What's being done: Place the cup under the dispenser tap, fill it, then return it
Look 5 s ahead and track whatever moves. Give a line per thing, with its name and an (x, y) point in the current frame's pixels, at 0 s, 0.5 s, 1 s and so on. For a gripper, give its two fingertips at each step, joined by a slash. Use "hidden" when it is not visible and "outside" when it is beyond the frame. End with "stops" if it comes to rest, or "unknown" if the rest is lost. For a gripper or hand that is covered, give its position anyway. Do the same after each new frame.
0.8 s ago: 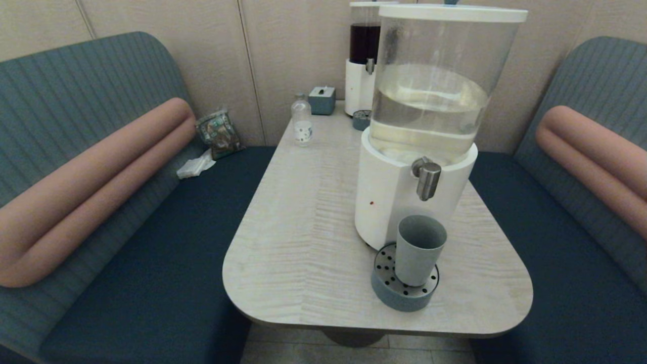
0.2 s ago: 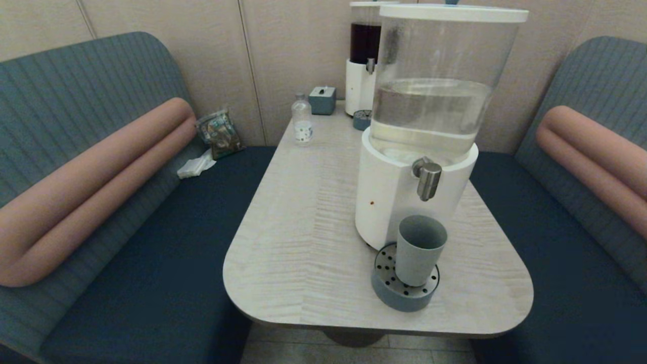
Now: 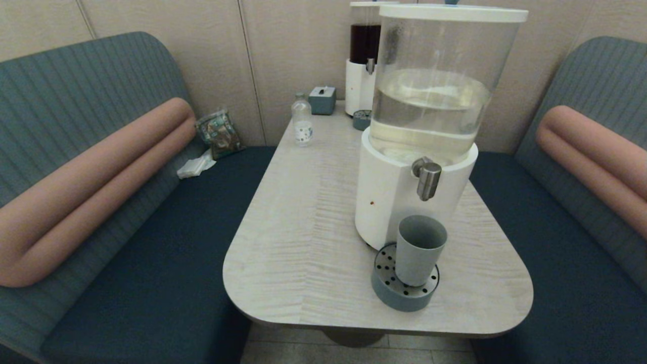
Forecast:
robot's left gripper: outside outside outside outside outside (124, 91)/(137, 85) (246, 175)/(268, 196) (270, 203)/(297, 236) (325, 220)/(352, 262) (354, 227)/(383, 274) (381, 222)/(415, 267)

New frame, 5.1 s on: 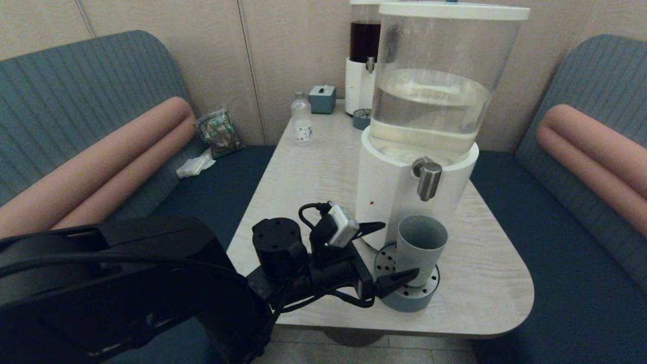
grey plastic cup: (419, 250) (419, 250) (418, 249) (415, 246) (375, 233) (336, 221) (315, 210) (295, 200) stops
robot's left gripper: (384, 224)/(417, 269) (397, 232)/(433, 279) (405, 225)/(442, 267) (410, 226)/(433, 250) (391, 240)/(417, 265) (323, 200)/(348, 214) (281, 180)/(303, 186) (275, 189)/(298, 194) (273, 192)/(304, 200) (266, 180)/(308, 194) (207, 140)/(241, 149)

